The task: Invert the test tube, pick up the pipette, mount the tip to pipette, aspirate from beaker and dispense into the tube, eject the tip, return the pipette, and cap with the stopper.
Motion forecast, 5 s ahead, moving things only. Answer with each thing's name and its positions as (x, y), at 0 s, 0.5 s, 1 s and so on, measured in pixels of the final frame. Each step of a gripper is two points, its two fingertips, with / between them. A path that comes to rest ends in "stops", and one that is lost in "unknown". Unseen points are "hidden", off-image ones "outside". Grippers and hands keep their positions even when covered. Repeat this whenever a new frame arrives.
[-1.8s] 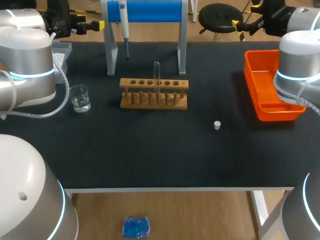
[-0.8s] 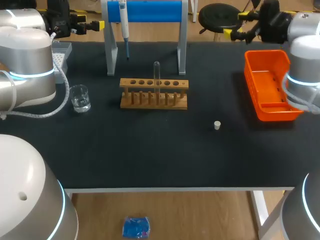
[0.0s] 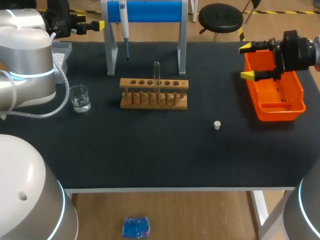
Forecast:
robot's left gripper: (87, 18)/(103, 23) (99, 23)/(112, 36) (111, 41)/(121, 56) (112, 48)/(122, 62) stops
robot's right gripper: (239, 74)/(237, 52) (240, 73)/(237, 52) (240, 73)/(237, 52) (240, 73)/(237, 52) (239, 73)/(237, 51) (211, 69)/(208, 49) (183, 71)/(180, 52) (168, 77)/(164, 59) (159, 79)/(154, 62) (153, 80)/(149, 64) (150, 77)/(147, 68)

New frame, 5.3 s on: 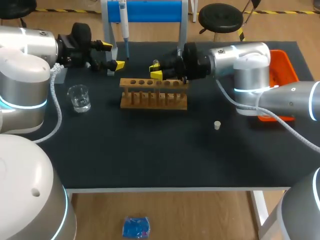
clear glass test tube: (157, 82) (157, 79) (158, 77) (159, 74) (159, 72) (160, 68) (162, 63) (162, 61) (160, 60) stops
robot's right gripper: (149, 74)/(148, 71) (149, 72)/(148, 69) (150, 70)/(149, 66) (152, 66)/(151, 62) (152, 63)/(151, 59) (153, 59)/(152, 55) (153, 50)/(152, 47) (155, 49)/(154, 46) (154, 45)/(154, 43) (144, 42)/(145, 42) (144, 40)/(145, 44)

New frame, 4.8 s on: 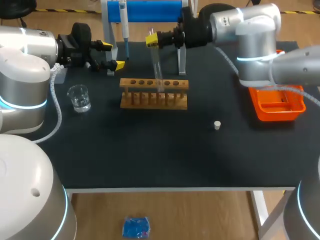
clear glass test tube: (157, 60) (159, 59) (163, 61) (164, 62) stops
robot's left gripper: (113, 48)/(123, 62) (113, 48)/(123, 62) (113, 48)/(123, 62) (113, 48)/(123, 62) (113, 48)/(123, 62) (113, 48)/(123, 62) (118, 45)/(127, 67) (118, 43)/(126, 69) (133, 50)/(136, 76) (145, 54)/(146, 78) (151, 56)/(149, 77)
robot's right gripper: (144, 41)/(145, 44) (147, 39)/(148, 43) (151, 42)/(151, 47) stops

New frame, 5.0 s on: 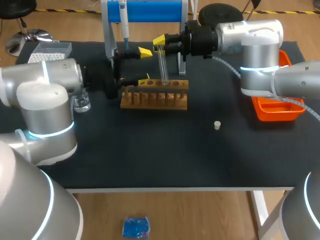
robot's left gripper: (151, 56)/(149, 77) (166, 56)/(159, 74) (167, 53)/(164, 75) (170, 55)/(167, 76) (170, 61)/(168, 73) (171, 65)/(170, 70) stops
robot's right gripper: (151, 43)/(152, 48) (151, 43)/(152, 48) (151, 43)/(152, 48) (151, 43)/(152, 48) (151, 43)/(152, 48) (152, 43)/(152, 47) (151, 40)/(152, 51) (151, 35)/(152, 55) (169, 31)/(166, 44) (177, 39)/(176, 40) (175, 50)/(178, 38)

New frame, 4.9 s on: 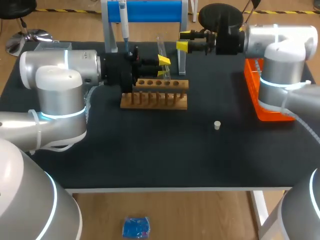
clear glass test tube: (163, 59) (163, 59) (163, 59) (163, 59) (163, 59) (163, 59) (157, 47) (159, 43) (160, 44) stops
robot's left gripper: (170, 64)/(169, 69) (170, 64)/(169, 69) (170, 64)/(169, 69) (170, 64)/(169, 69) (170, 64)/(169, 69) (170, 64)/(169, 69) (164, 47)/(164, 53) (166, 41)/(166, 47) (168, 38)/(169, 44) (169, 34)/(170, 40) (169, 33)/(169, 39)
robot's right gripper: (175, 45)/(177, 36) (185, 63)/(185, 46) (186, 76)/(184, 57) (184, 83)/(181, 65) (186, 86)/(183, 68) stops

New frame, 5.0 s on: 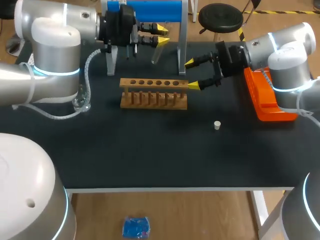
clear glass test tube: (162, 43) (163, 43) (162, 52) (160, 54) (159, 56) (157, 58) (157, 60) (157, 62) (157, 64) (157, 67) (156, 70)
robot's left gripper: (169, 33)/(169, 39) (169, 32)/(170, 37) (166, 40)/(167, 44) (162, 40)/(163, 43) (161, 42)/(162, 46) (160, 45)/(161, 49) (161, 47)/(162, 50) (159, 49)/(160, 52) (159, 52)/(160, 55) (160, 55)/(160, 58) (159, 58)/(160, 61)

